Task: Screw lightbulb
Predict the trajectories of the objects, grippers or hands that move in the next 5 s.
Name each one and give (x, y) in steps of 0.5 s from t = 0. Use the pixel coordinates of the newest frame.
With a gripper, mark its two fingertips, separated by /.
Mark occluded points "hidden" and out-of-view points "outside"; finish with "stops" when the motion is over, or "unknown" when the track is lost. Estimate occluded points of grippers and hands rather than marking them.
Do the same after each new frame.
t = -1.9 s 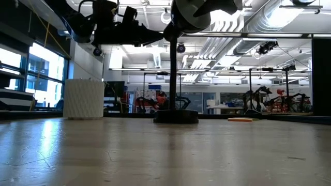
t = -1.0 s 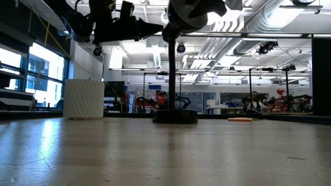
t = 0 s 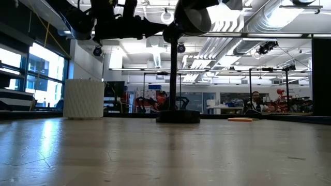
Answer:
white lightbulb: (197, 14) (193, 15) (191, 15) (191, 15) (191, 15) (190, 15) (190, 15) (189, 17) (189, 19) stops
robot's left gripper: (166, 28)/(168, 28) (166, 34)/(167, 34) (158, 45)/(159, 42) (160, 44)/(160, 41) (171, 57)/(171, 55) (173, 50)/(173, 48) (174, 49)/(174, 47) (176, 48)/(176, 45) (174, 51)/(174, 48) (165, 57)/(165, 55) (166, 44)/(165, 41)
robot's right gripper: (181, 7)/(192, 11) outside (197, 8)/outside (199, 17)/(192, 2) (201, 24)/(192, 10) (195, 22)/(187, 8) (192, 23)/(187, 10) (184, 15)/(194, 15) (183, 10)/(192, 10) (192, 9)/outside (200, 25)/(191, 12)

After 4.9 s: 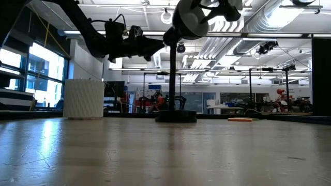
black desk lamp: (179, 60) (181, 60) (182, 60) (187, 60) stops
white lightbulb: (190, 20) (192, 20) (193, 19) (199, 19) (197, 18) stops
robot's left gripper: (165, 45)/(164, 42) (168, 43)/(166, 40) (169, 43)/(167, 39) (169, 41)/(167, 37) (169, 41)/(167, 38) (169, 41)/(167, 37) (170, 42)/(168, 39) (175, 42)/(174, 38) (177, 44)/(177, 41) (177, 44)/(176, 41) (173, 45)/(173, 42)
robot's right gripper: (200, 23)/(192, 10) (195, 25)/(189, 12) (190, 24)/(189, 14) (185, 19)/(193, 17) (179, 6)/(188, 6) outside (200, 8)/outside (200, 22)/(207, 18) (193, 21)/(200, 19) (199, 18)/(205, 13) (207, 19)/(200, 5)

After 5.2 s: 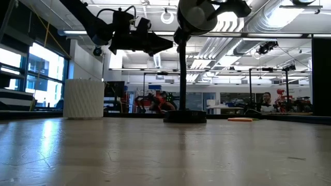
black desk lamp: (188, 59) (188, 59) (188, 60) (188, 61) (189, 61) (189, 61) (190, 62) (191, 64) stops
white lightbulb: (197, 15) (197, 15) (197, 17) (197, 19) (198, 20) (198, 21) (198, 23) (199, 26) stops
robot's left gripper: (173, 46)/(173, 44) (175, 43)/(175, 42) (179, 35)/(179, 34) (180, 36)/(180, 35) (182, 34)/(182, 33) (171, 38)/(170, 37) (178, 45)/(177, 43) (182, 36)/(179, 34) (182, 26)/(179, 24) (167, 60)/(168, 58) (188, 55)/(189, 53)
robot's right gripper: (207, 19)/(198, 5) (201, 23)/(192, 10) (190, 16)/(190, 6) (194, 20)/(196, 12) (199, 23)/(203, 14) (198, 23)/(203, 16) (198, 26)/(201, 18) (200, 29)/(204, 21) stops

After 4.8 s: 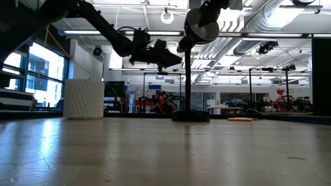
black desk lamp: (193, 65) (193, 64) (193, 63) (197, 63) (205, 60) (206, 59) stops
white lightbulb: (201, 27) (201, 26) (202, 24) (206, 22) (211, 18) (214, 16) (217, 16) (219, 15) stops
robot's left gripper: (181, 62)/(182, 59) (194, 50)/(194, 47) (195, 51)/(194, 48) (195, 49)/(195, 48) (196, 46)/(196, 46) (195, 47)/(195, 47) (194, 41)/(194, 40) stops
robot's right gripper: (199, 26)/(204, 19) (199, 27)/(204, 20) (196, 23)/(201, 15) (198, 23)/(204, 14) (197, 20)/(202, 12) (198, 12)/(204, 4) (203, 14)/(209, 8) (208, 9)/(213, 5) (228, 4)/(236, 4) (229, 12)/(237, 12) (215, 16)/(225, 19)

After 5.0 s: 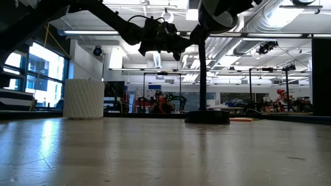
robot's left gripper: (194, 42)/(194, 42) (194, 42)/(194, 42) (192, 42)/(192, 42) (181, 29)/(181, 29) outside outside outside outside outside outside outside
robot's right gripper: (215, 16)/(225, 19) (211, 26)/(221, 28) (214, 22)/(221, 24) outside outside outside outside outside stops

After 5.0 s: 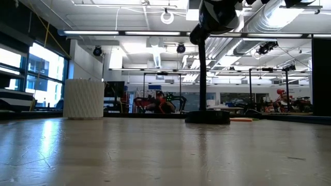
white lightbulb: hidden hidden (208, 2) (182, 1) hidden hidden hidden hidden hidden hidden (220, 1)
robot's left gripper: outside outside outside outside outside outside outside outside outside outside (143, 44)/(148, 35)
robot's right gripper: outside outside outside/(197, 12) (207, 9)/(203, 27) outside outside outside outside outside outside outside

